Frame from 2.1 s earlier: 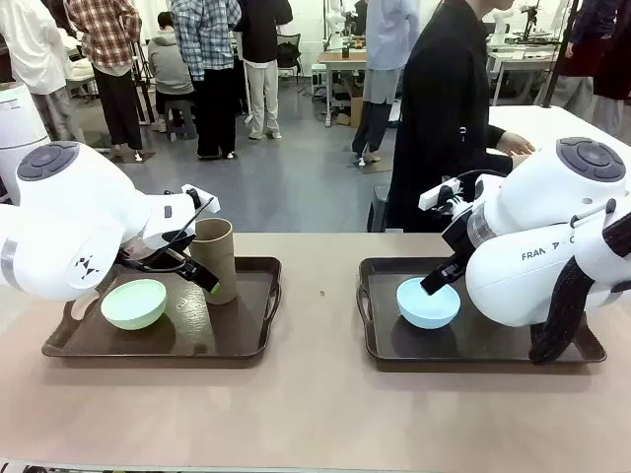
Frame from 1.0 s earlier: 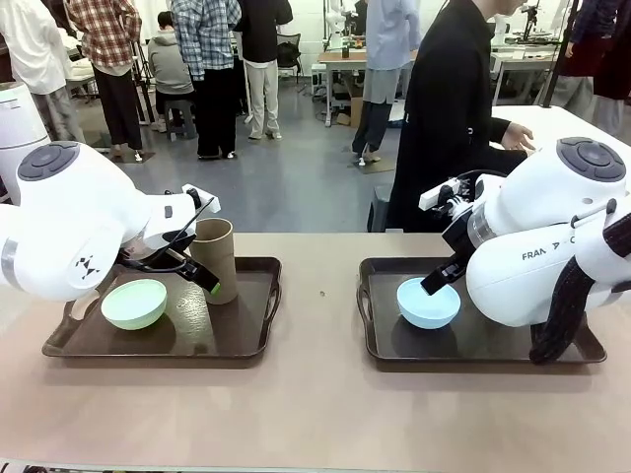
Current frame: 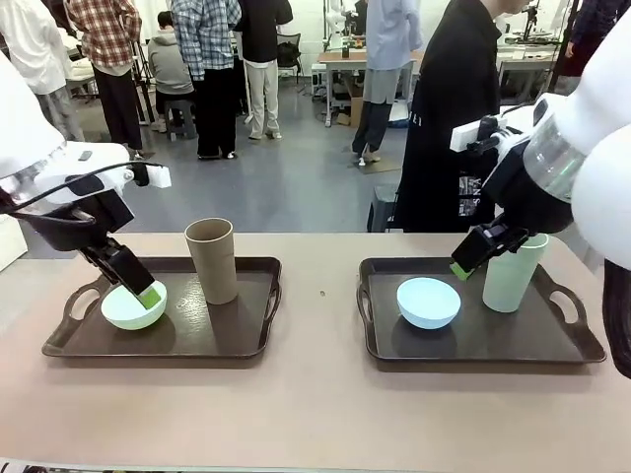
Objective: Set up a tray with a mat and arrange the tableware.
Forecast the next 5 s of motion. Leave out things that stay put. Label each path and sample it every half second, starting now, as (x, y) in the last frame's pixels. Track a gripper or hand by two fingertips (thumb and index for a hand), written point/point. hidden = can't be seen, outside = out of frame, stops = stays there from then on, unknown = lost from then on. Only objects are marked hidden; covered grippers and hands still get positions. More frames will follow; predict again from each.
light blue cloth mat: hidden hidden hidden (537, 131) (532, 133) (525, 135) (455, 146) (370, 160) (301, 171) (242, 180) (211, 187)
hand on the left: outside outside outside (557, 131)/(560, 141) (540, 130)/(543, 139) (520, 128)/(521, 137) (443, 135)/(441, 142) (351, 143)/(346, 149) (281, 152)/(275, 156) (225, 159)/(221, 163) (192, 168)/(186, 172)
hand on the right: outside (532, 149)/(544, 147) (531, 139)/(544, 136) (528, 122)/(544, 118) (523, 120)/(538, 117) (517, 122)/(529, 121) (457, 135)/(467, 140) (384, 151)/(392, 162) (319, 165)/(325, 179) (260, 177)/(265, 193) (232, 183)/(238, 199)
robot's left gripper: (154, 303)/(125, 281) (166, 295)/(138, 275) (133, 275)/(123, 277) (111, 183)/(133, 221) (107, 196)/(124, 241) (101, 185)/(122, 231) stops
robot's right gripper: (501, 249)/(455, 273) (485, 248)/(440, 265) (549, 265)/(507, 250) (557, 250)/(549, 193) (592, 249)/(599, 182) (587, 248)/(591, 181) stops

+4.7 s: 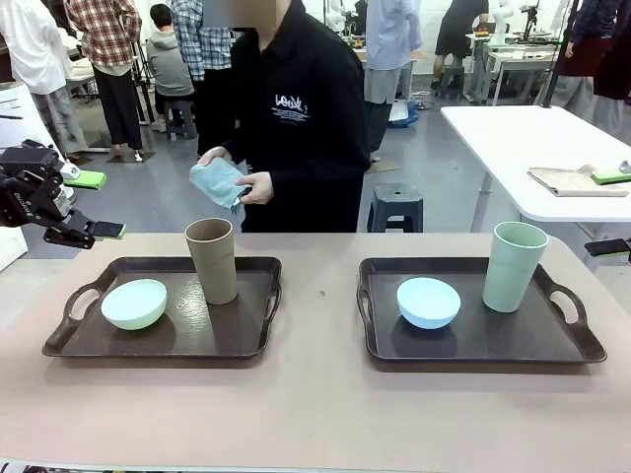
light blue cloth mat: (219, 183) (206, 189) (193, 195) (203, 192) (198, 194) (193, 195) (194, 193) (209, 178) (223, 167) (225, 167) (223, 173)
hand on the left: (203, 163)/(199, 166) (184, 172)/(178, 177) (165, 181)/(156, 188) (174, 180)/(164, 186) (167, 180)/(158, 187) (161, 181)/(152, 187) (163, 180)/(153, 186) (177, 168)/(168, 174) (185, 166)/(177, 181) (200, 141)/(197, 158) (207, 129)/(208, 142)
hand on the right: (237, 181)/(241, 199) (229, 184)/(236, 199) (222, 188)/(232, 199) (233, 182)/(243, 194) (229, 184)/(239, 196) (224, 184)/(235, 196) (225, 179)/(237, 191) (236, 156)/(247, 171) (222, 130)/(228, 142) (216, 126)/(216, 135) (214, 128)/(215, 139)
robot's left gripper: (103, 185)/(123, 231) (103, 185)/(123, 231) (103, 185)/(123, 231) (103, 185)/(123, 231) (103, 185)/(123, 231) (103, 185)/(123, 231) (104, 187)/(122, 232) (78, 179)/(62, 193) (78, 183)/(61, 195) (101, 172)/(67, 178) (106, 173)/(70, 178)
robot's right gripper: (589, 248)/(593, 181) (589, 248)/(593, 181) (589, 248)/(593, 181) (589, 248)/(593, 181) (589, 248)/(593, 181) (589, 248)/(593, 181) (588, 247)/(591, 181) (476, 153)/(449, 120) (435, 150)/(406, 129) (372, 155)/(358, 163) (325, 169)/(311, 180)

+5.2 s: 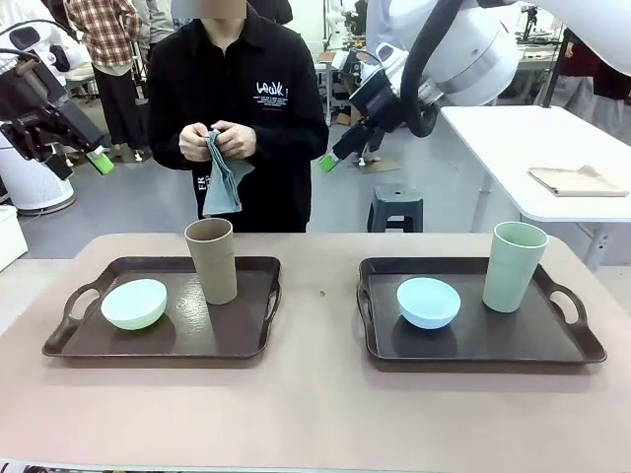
light blue cloth mat: (224, 174) (224, 179) (222, 181) (220, 180) (216, 175) (214, 165) (213, 157) (212, 159) (211, 161) (213, 163) (213, 168)
hand on the left: (207, 133)/(208, 143) (210, 134)/(210, 143) (210, 134)/(208, 144) (195, 133)/(191, 141) (168, 124)/(158, 133) (147, 115)/(135, 123) (145, 106)/(133, 114) (166, 99)/(156, 107) (186, 93)/(179, 100) (200, 92)/(195, 99) (201, 104)/(198, 111)
hand on the right: (213, 126)/(216, 139) (218, 131)/(216, 144) (219, 133)/(217, 144) (234, 133)/(236, 141) (268, 127)/(275, 135) (290, 123)/(297, 131) (286, 118)/(292, 125) (255, 108)/(259, 115) (223, 98)/(226, 105) (204, 94)/(206, 102) (210, 106)/(210, 114)
robot's left gripper: (107, 172)/(70, 177) (100, 209)/(55, 210) (96, 256)/(51, 256) (96, 257)/(51, 257) (101, 283)/(58, 279) (106, 292)/(64, 287) (115, 296)/(74, 292) (120, 304)/(79, 300) (130, 307)/(91, 304) (126, 309)/(117, 309) (127, 308)/(117, 308)
robot's right gripper: (335, 158)/(321, 168) (284, 178)/(290, 203) (276, 210)/(286, 233) (273, 207)/(284, 230) (244, 230)/(256, 252) (232, 243)/(243, 262) (220, 252)/(234, 271) (213, 263)/(228, 281) (204, 264)/(218, 283) (200, 278)/(202, 280) (200, 273)/(206, 282)

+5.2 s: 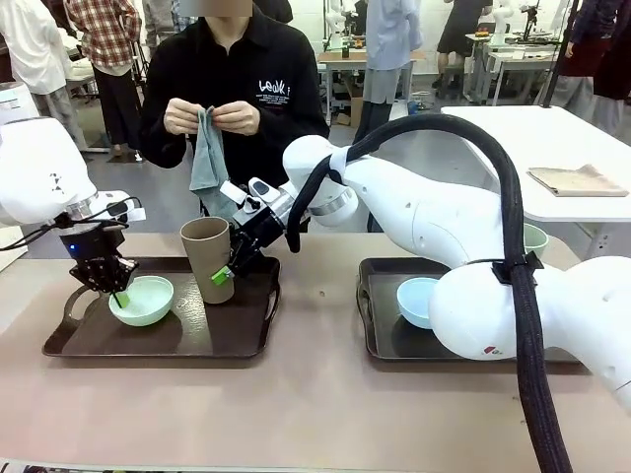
light green bowl: (141, 301) (134, 265) (123, 228) (112, 217) (108, 216) (104, 214) (97, 206) stops
brown cup: (209, 259) (201, 228) (191, 191) (186, 156) (184, 148) (190, 150) (161, 119) (174, 107) (210, 121) (229, 138) (237, 149)
light blue cloth mat: (213, 169) (209, 171) (203, 168) (195, 154) (192, 188) (185, 225) (178, 232) (161, 250) (153, 278) (159, 311) (161, 318)
hand on the left: (202, 108)/(199, 116) (156, 107)/(150, 112) (109, 96)/(101, 99) (91, 74)/(92, 84) (91, 131)/(88, 138) (81, 193)/(76, 201) (64, 204)/(62, 214) (41, 230)/(37, 240) (22, 262)/(15, 271) (46, 289)/(34, 311) (82, 271)/(72, 290)
hand on the right: (212, 111)/(212, 118) (248, 109)/(251, 116) (280, 97)/(287, 104) (280, 75)/(286, 84) (285, 144)/(284, 154) (278, 193)/(269, 205) (274, 204)/(265, 216) (267, 223)/(259, 237) (252, 252)/(247, 265) (241, 280)/(250, 299) (261, 267)/(269, 283)
robot's left gripper: (124, 307)/(121, 306) (118, 279)/(116, 278) (102, 227)/(100, 227) (86, 218)/(84, 217) (87, 219)/(84, 218) (81, 218)/(78, 218) (72, 205)/(70, 205) stops
robot's right gripper: (202, 276)/(203, 278) (197, 234)/(209, 252) (187, 202)/(191, 215) (187, 160)/(182, 172) (186, 158)/(181, 170) (197, 168)/(191, 173) (164, 138)/(151, 139) (189, 124)/(164, 128) (231, 143)/(199, 142) (244, 139)/(220, 160) (239, 166)/(221, 201)

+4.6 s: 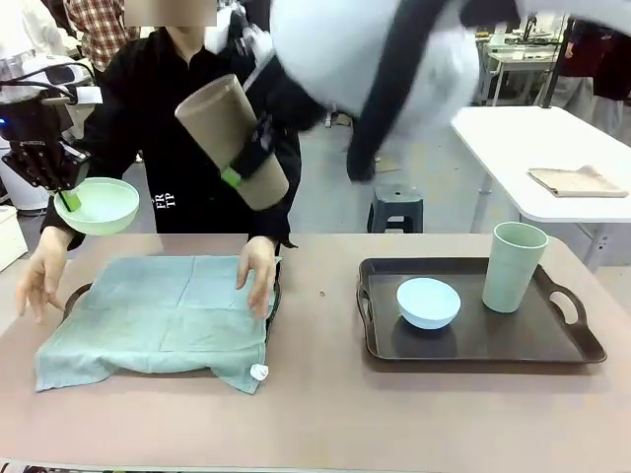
light green bowl: (97, 206) (97, 206) (97, 206) (97, 206) (100, 210) (104, 217) (109, 225) (120, 238) (126, 255) (135, 276) (139, 281)
brown cup: (232, 141) (238, 151) (234, 153) (230, 152) (224, 157) (212, 164) (200, 172) (188, 188) (200, 209) (219, 244) (224, 255)
hand on the left: (52, 294)/(39, 319) (89, 265)/(80, 283) (118, 251)/(107, 256) (129, 249)/(118, 248) (146, 245)/(137, 245) (174, 238)/(165, 240) (201, 232)/(193, 235) (190, 231)/(183, 235) outside outside outside
hand on the right: (240, 286)/(251, 305) (266, 262)/(274, 277) (279, 250)/(285, 259) (280, 250)/(287, 255) (282, 247)/(289, 250) (285, 239)/(294, 242) (289, 232)/(298, 235) (287, 232)/(297, 235) (292, 232)/(301, 235) outside outside
robot's left gripper: (73, 208)/(71, 208) (73, 208)/(71, 208) (73, 208)/(71, 208) (73, 208)/(71, 208) (73, 208)/(71, 208) (73, 208)/(71, 208) (89, 229)/(87, 229) (98, 237)/(96, 237) (106, 259)/(104, 259) (114, 282)/(112, 282) (121, 286)/(119, 286)
robot's right gripper: (247, 148)/(225, 176) (249, 165)/(231, 198) (246, 158)/(227, 191) (246, 158)/(227, 191) (247, 158)/(228, 191) (247, 158)/(228, 191) (211, 179)/(197, 212) (198, 186)/(185, 218) (199, 211)/(189, 237) (222, 249)/(215, 273) (227, 261)/(221, 285)

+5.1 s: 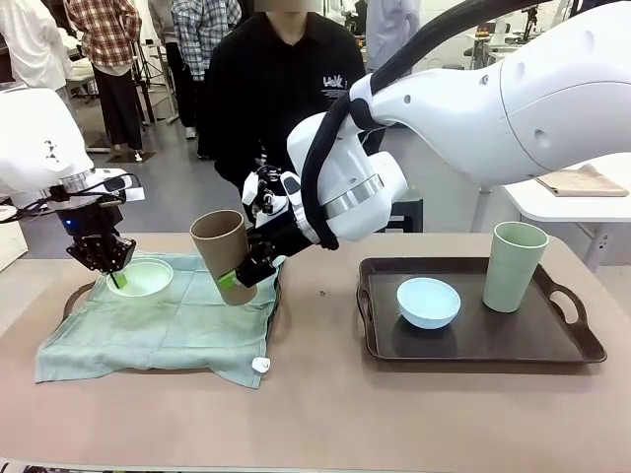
light green bowl: (140, 282) (148, 292) stops
brown cup: (225, 256) (226, 268) (225, 271) (225, 272) stops
hand on the left: outside outside (428, 208)/(432, 215) (449, 204)/(453, 211) (493, 192)/(495, 199) (541, 173)/(539, 180) outside (603, 179)/(625, 192) (598, 178)/(616, 190) outside outside
hand on the right: outside outside outside outside (459, 174)/(466, 174) (516, 155)/(527, 150) (532, 160)/(542, 158) (550, 163)/(561, 160) (560, 165)/(572, 163) outside outside
robot's left gripper: (121, 286)/(119, 286) (128, 296)/(126, 296) (135, 296)/(121, 297) (141, 291)/(109, 292) (126, 279)/(89, 281) (105, 262)/(66, 260) (119, 244)/(79, 230) (133, 218)/(90, 203) (133, 226)/(90, 212) (128, 228)/(81, 213) (123, 233)/(76, 218)
robot's right gripper: (226, 260)/(220, 284) (224, 270)/(223, 294) (221, 274)/(222, 300) (228, 268)/(227, 297) (246, 259)/(243, 287) (278, 233)/(264, 259) (343, 303)/(307, 325) (347, 347)/(295, 364) (360, 361)/(313, 376) (457, 275)/(390, 299) (527, 238)/(436, 265)

